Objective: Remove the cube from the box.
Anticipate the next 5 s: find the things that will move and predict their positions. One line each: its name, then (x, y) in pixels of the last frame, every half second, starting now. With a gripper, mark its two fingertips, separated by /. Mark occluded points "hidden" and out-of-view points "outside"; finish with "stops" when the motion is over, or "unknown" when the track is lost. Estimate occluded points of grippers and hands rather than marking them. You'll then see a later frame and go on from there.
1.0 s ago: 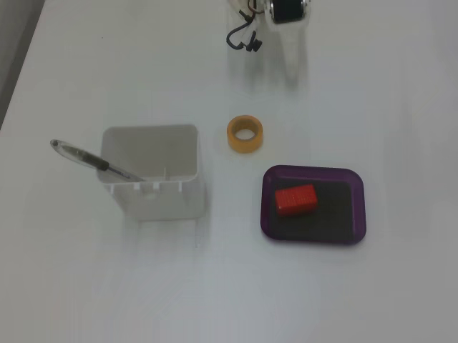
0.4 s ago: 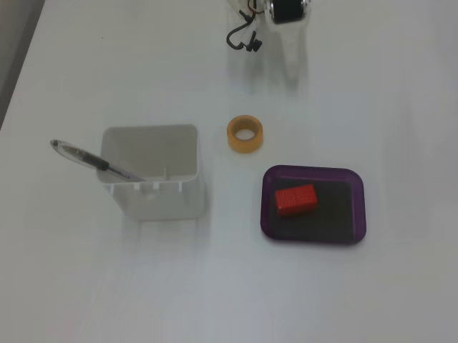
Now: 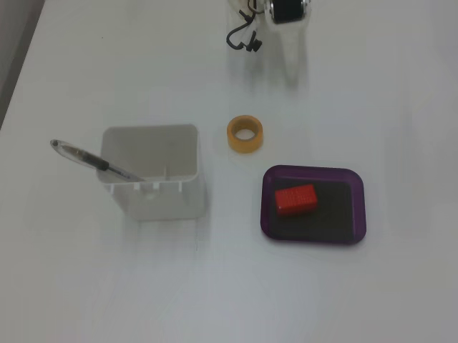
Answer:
gripper: (289, 73)/(289, 73) (289, 73)/(289, 73) (289, 73)/(289, 73) (289, 73)/(289, 73) (289, 73)/(289, 73) (289, 73)/(289, 73) (291, 71)/(291, 72) (287, 46)/(287, 46) (346, 135)/(355, 152) (297, 181)/(303, 202) (286, 190)/(290, 211)

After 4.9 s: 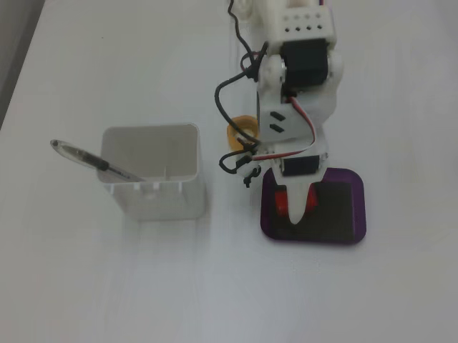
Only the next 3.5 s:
red block: (296, 200) (298, 196) (321, 179) (324, 114) (320, 130) (317, 139) stops
gripper: (290, 188)/(295, 210) (286, 194)/(287, 200) (308, 184)/(309, 189) (313, 122)/(314, 128) (317, 137)/(317, 142) (310, 140)/(310, 144) (307, 130)/(308, 145) (326, 78)/(331, 84)

